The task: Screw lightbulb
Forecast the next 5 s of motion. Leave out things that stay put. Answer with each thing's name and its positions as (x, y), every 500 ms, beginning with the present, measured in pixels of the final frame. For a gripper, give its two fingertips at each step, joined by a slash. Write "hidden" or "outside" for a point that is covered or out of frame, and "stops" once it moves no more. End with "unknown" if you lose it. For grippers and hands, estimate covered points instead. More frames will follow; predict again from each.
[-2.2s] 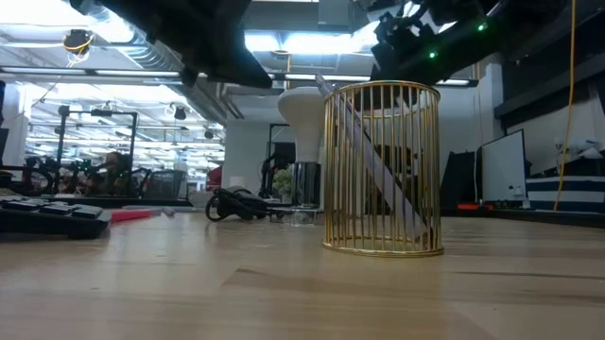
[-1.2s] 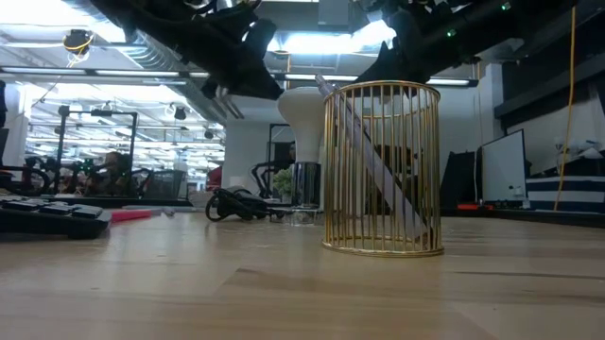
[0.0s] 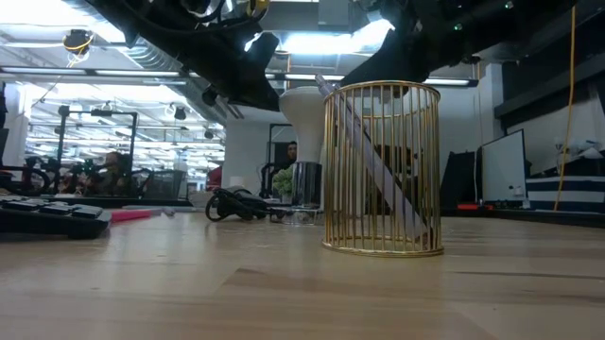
chrome lamp socket: (307, 194) (307, 194) (313, 194) (315, 194) stops
bundled black power cord: (245, 205) (245, 205) (251, 205) (255, 205) stops
robot's left gripper: (284, 109)/(284, 109) (284, 108)/(284, 108) (284, 105)/(285, 105) (287, 99)/(287, 99) (284, 99)/(284, 98) (274, 105)/(274, 105) (284, 107)/(284, 107) (286, 103)/(287, 102) (291, 89)/(291, 89) (288, 78)/(289, 78) (286, 95)/(287, 95)
robot's right gripper: (343, 75)/(343, 75) (341, 106)/(341, 106) (344, 113)/(344, 113) (344, 115)/(344, 115) (353, 130)/(353, 130) (358, 90)/(358, 90) (344, 89)/(344, 89) (346, 93)/(346, 93) (350, 106)/(350, 106) (363, 106)/(363, 106) (396, 10)/(396, 10)

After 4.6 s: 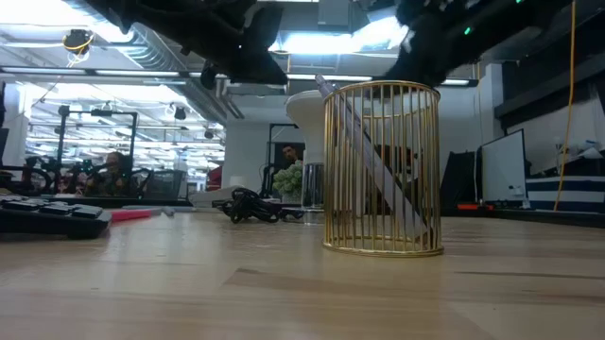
robot's left gripper: (288, 80)/(288, 80) (290, 99)/(290, 99) (301, 109)/(301, 109) (301, 108)/(301, 108) (302, 106)/(302, 106) (302, 103)/(303, 102) (300, 105)/(300, 105) (302, 101)/(302, 101) (311, 61)/(311, 61) (293, 98)/(293, 98) (299, 104)/(299, 104)
robot's right gripper: (369, 92)/(369, 92) (398, 3)/(398, 3) (376, 64)/(376, 64) (360, 85)/(360, 85) (360, 90)/(360, 90) (361, 91)/(361, 91) (364, 98)/(364, 98) (364, 100)/(364, 100) (369, 54)/(369, 54) (367, 70)/(367, 70) (359, 88)/(359, 88)

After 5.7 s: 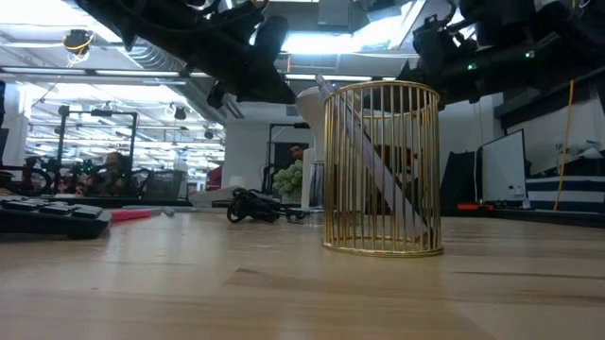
robot's left gripper: (299, 98)/(299, 98) (304, 93)/(304, 93) (315, 48)/(315, 48) (306, 90)/(307, 90) (310, 104)/(310, 104) (307, 100)/(307, 100) (311, 94)/(312, 94) (311, 93)/(311, 93) (310, 92)/(310, 92) (307, 80)/(307, 80) (300, 84)/(301, 84)
robot's right gripper: (362, 95)/(362, 95) (362, 98)/(362, 98) (368, 54)/(368, 54) (371, 66)/(371, 66) (367, 90)/(367, 90) (368, 97)/(368, 97) (371, 103)/(371, 103) (370, 102)/(370, 102) (371, 103)/(371, 103) (370, 95)/(370, 95) (372, 71)/(372, 71)

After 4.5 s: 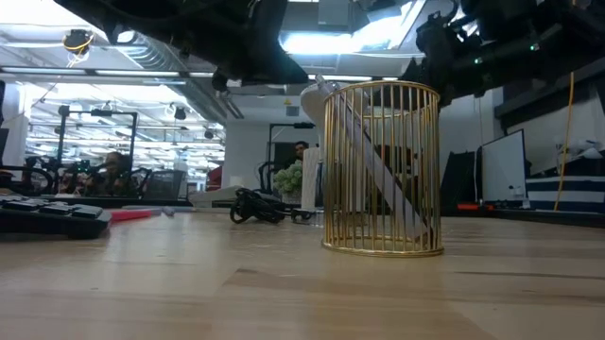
robot's left gripper: (307, 80)/(307, 80) (300, 84)/(301, 84) (307, 94)/(307, 94) (310, 88)/(310, 88) (316, 59)/(316, 59) (307, 90)/(307, 90) (310, 94)/(311, 94) (314, 86)/(314, 86) (319, 66)/(319, 66) (313, 55)/(313, 55) (308, 95)/(309, 95)
robot's right gripper: (370, 95)/(370, 95) (372, 71)/(372, 71) (368, 92)/(368, 92) (370, 99)/(370, 99) (373, 81)/(373, 81) (379, 54)/(379, 54) (368, 82)/(368, 82) (368, 92)/(368, 92) (370, 95)/(370, 95) (375, 50)/(375, 50) (369, 78)/(369, 78)

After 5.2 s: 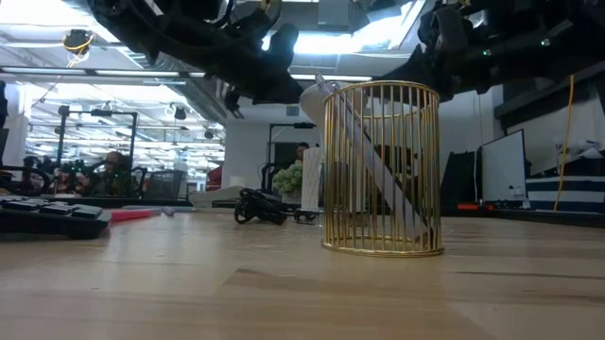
white light bulb: (330, 122) (328, 124) (326, 126) (333, 179) (404, 194) (414, 192) (403, 193) stops
chrome lamp socket: (335, 194) (344, 194) (354, 194) stops
bundled black power cord: (268, 206) (281, 207) (293, 208) stops
robot's left gripper: (308, 98)/(309, 98) (309, 97)/(309, 97) (313, 90)/(314, 90) (312, 91)/(312, 91) (312, 91)/(312, 91) (312, 91)/(312, 91) (312, 91)/(312, 91) (314, 82)/(314, 82) outside outside (210, 20)/(210, 20)
robot's right gripper: (367, 81)/(367, 81) (368, 87)/(368, 87) (370, 93)/(370, 93) (370, 93)/(370, 93) (377, 68)/(377, 68) (462, 170)/(462, 170) (431, 188)/(431, 188) (423, 182)/(423, 182) (450, 32)/(450, 32) outside outside

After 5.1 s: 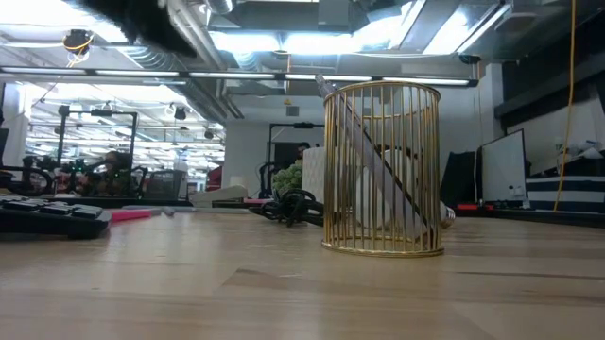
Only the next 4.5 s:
robot's left gripper: (200, 49)/(200, 49) (188, 121)/(188, 121) (185, 113)/(185, 112) (184, 117)/(183, 116) (183, 119)/(183, 119) (183, 119)/(183, 119) (180, 114)/(180, 114) (159, 125)/(159, 125) (163, 96)/(163, 96) (164, 82)/(164, 82)
robot's right gripper: outside (458, 8)/(458, 8) (463, 43)/(463, 43) (471, 86)/(471, 86) (476, 118)/(476, 118) (481, 132)/(481, 132) (491, 108)/(491, 108) (496, 67)/(496, 67) (501, 46)/(501, 46) (492, 88)/(492, 88)

